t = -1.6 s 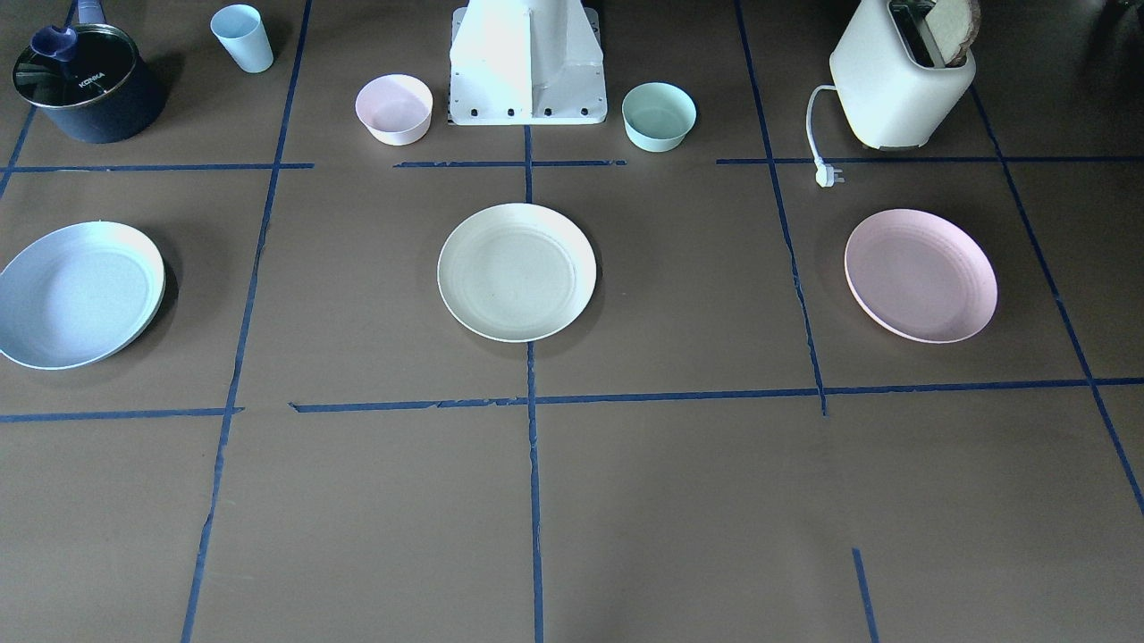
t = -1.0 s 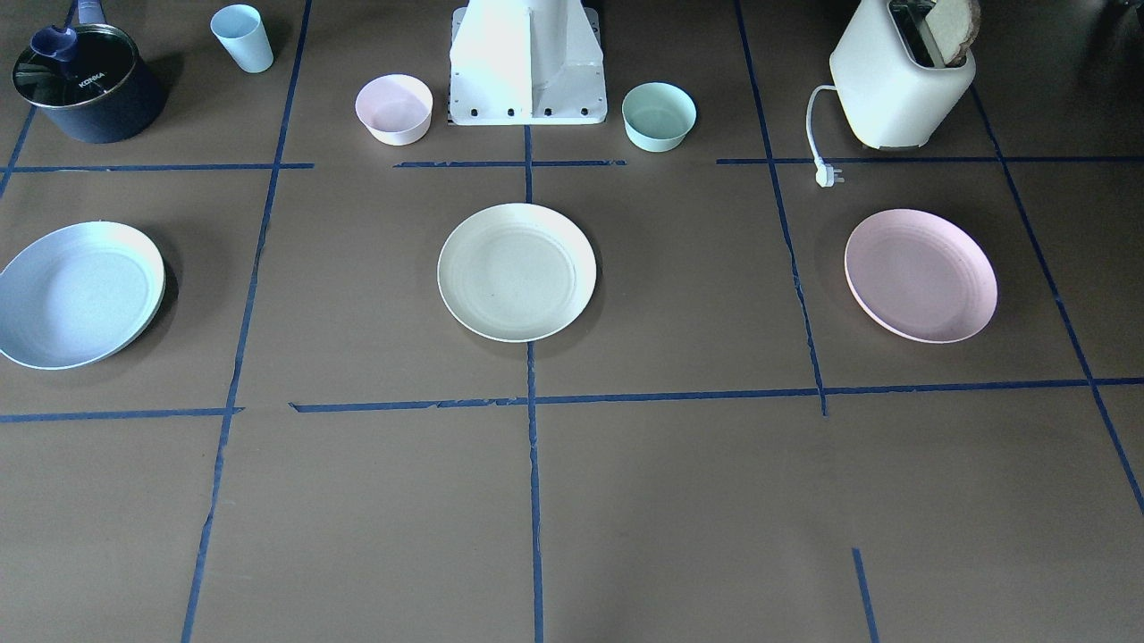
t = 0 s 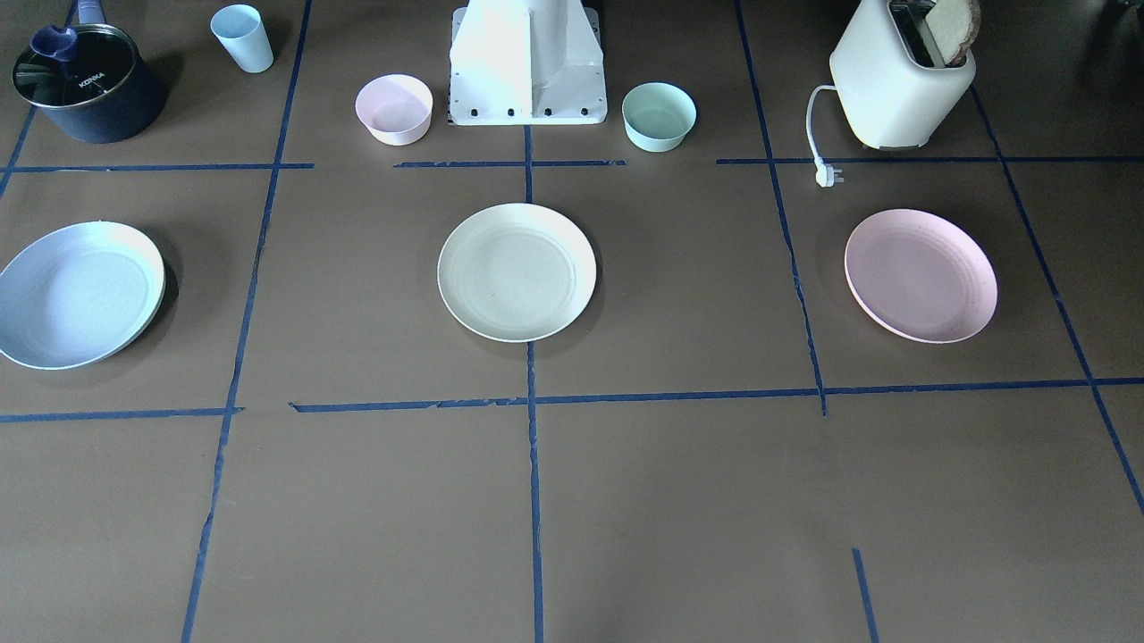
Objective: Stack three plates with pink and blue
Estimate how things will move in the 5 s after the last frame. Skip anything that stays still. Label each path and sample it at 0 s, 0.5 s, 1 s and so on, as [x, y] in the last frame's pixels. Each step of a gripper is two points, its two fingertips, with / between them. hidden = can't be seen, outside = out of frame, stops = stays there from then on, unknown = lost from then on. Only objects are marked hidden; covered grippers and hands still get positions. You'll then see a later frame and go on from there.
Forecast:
pink plate: [921, 275] [921, 275] [921, 275] [921, 275] [896, 282] [807, 279] [657, 254] [528, 234] [522, 245] [516, 256] [515, 261]
robot's left gripper: outside [1127, 216]/[1069, 209] [1032, 251]/[984, 249] [986, 269]/[944, 269] [955, 278]/[943, 277] [902, 289]/[900, 288] [756, 279]/[755, 279] [602, 248]/[600, 247] [586, 253]/[584, 252] [591, 266]/[588, 265] [611, 275]/[581, 263]

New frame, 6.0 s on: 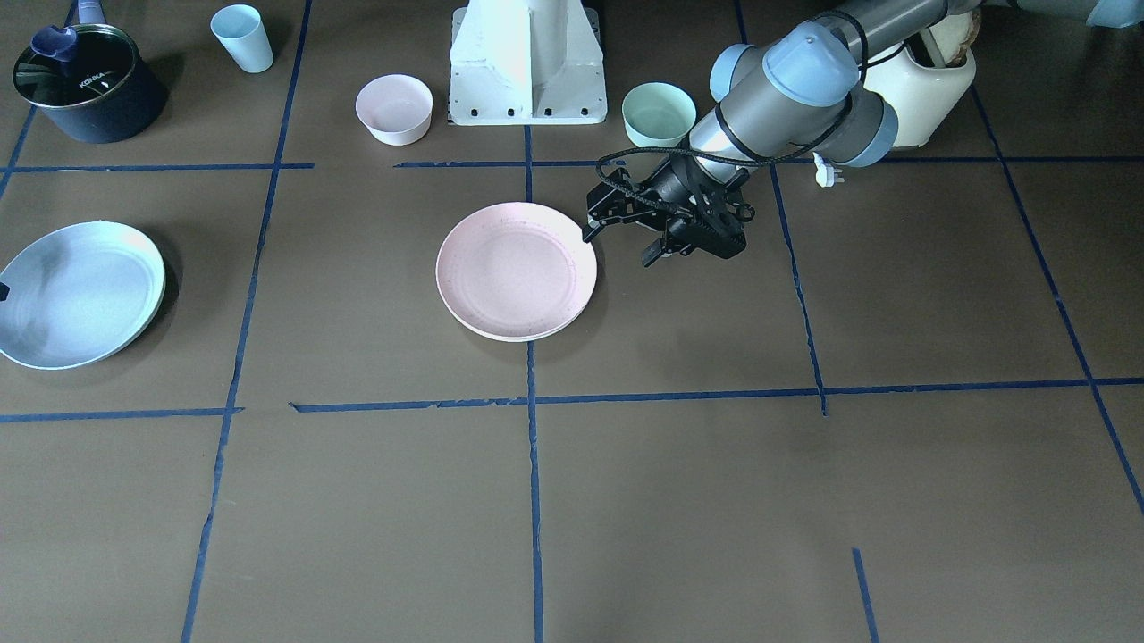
light blue plate: [79, 295] [91, 299] [104, 303] [182, 284] [349, 234] [430, 238] [511, 243] [514, 253] [516, 263] stops
robot's left gripper: [637, 262]/[582, 239] [642, 259]/[587, 236] [645, 257]/[591, 234] [646, 257]/[591, 233] [647, 257]/[593, 234] [647, 256]/[593, 232] [648, 255]/[593, 231] [647, 254]/[593, 230] [689, 267]/[635, 247] [851, 302]/[795, 283] [1081, 306]/[1008, 287]
robot's right gripper: outside [5, 320]/outside outside [64, 310]/[61, 311] [253, 258]/[250, 260] [402, 245]/[400, 246] [444, 261]/[441, 262] [453, 268]/[440, 269] [388, 240]/[334, 243] [184, 264]/[125, 263] outside

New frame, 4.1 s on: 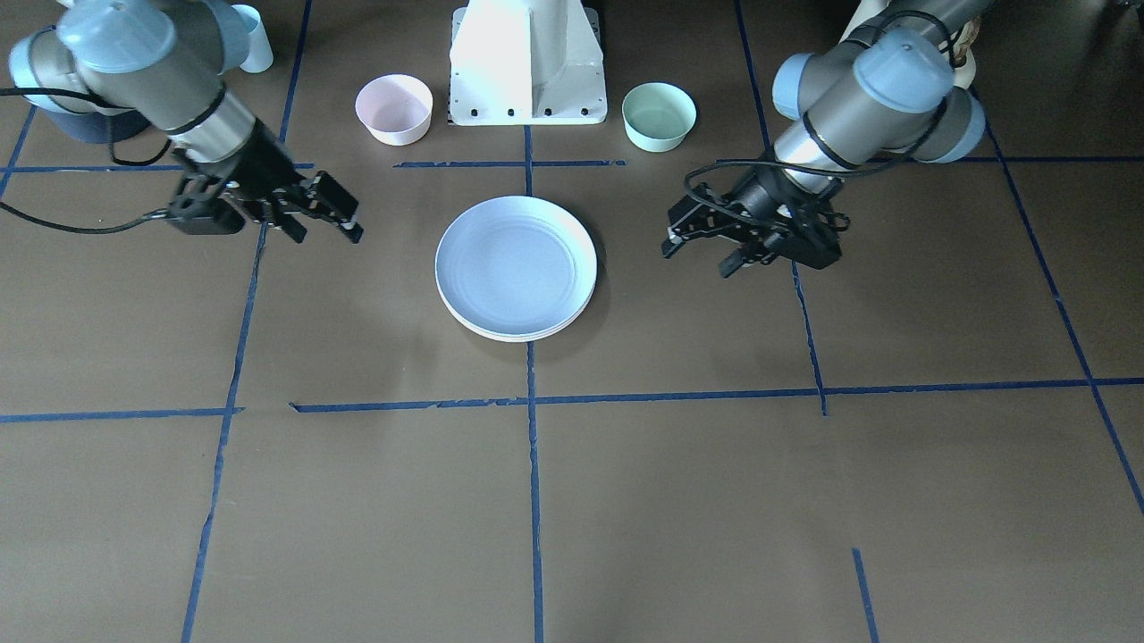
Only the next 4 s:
robot's left gripper: [729, 277]/[675, 257] [913, 309]/[853, 291] [1136, 295]/[1059, 277] outside outside/[1139, 217] outside/[1136, 213] outside/[1127, 210] stops
robot's right gripper: [338, 246]/[285, 246] [114, 266]/[50, 267] outside outside outside outside outside stops

